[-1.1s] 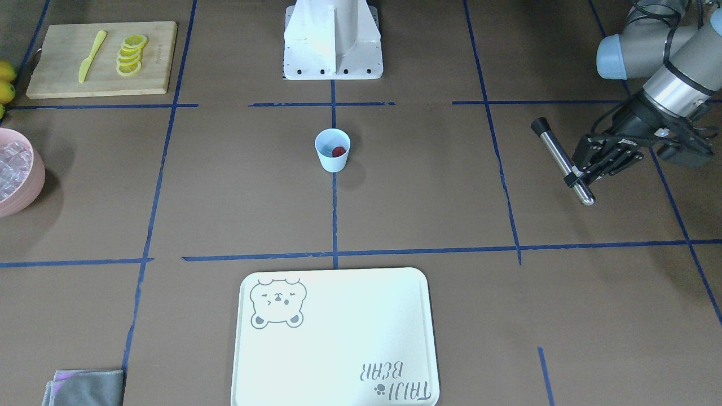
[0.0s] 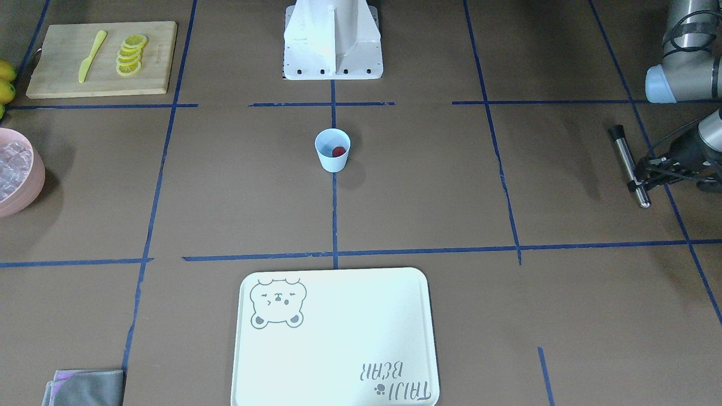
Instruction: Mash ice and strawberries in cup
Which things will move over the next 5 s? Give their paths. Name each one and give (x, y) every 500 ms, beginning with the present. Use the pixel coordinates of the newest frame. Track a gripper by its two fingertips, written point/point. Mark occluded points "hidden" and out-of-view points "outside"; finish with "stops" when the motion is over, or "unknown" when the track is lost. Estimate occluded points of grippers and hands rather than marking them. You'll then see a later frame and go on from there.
steel muddler with black tip: (630, 166) (640, 166) (647, 167) stops
robot's left gripper: (638, 190)/(628, 189) (653, 190)/(643, 189) (656, 191)/(646, 190) (659, 191)/(649, 190) (662, 192)/(652, 191) (668, 192)/(648, 190) (690, 191)/(656, 189) (721, 189)/(684, 184) outside outside outside

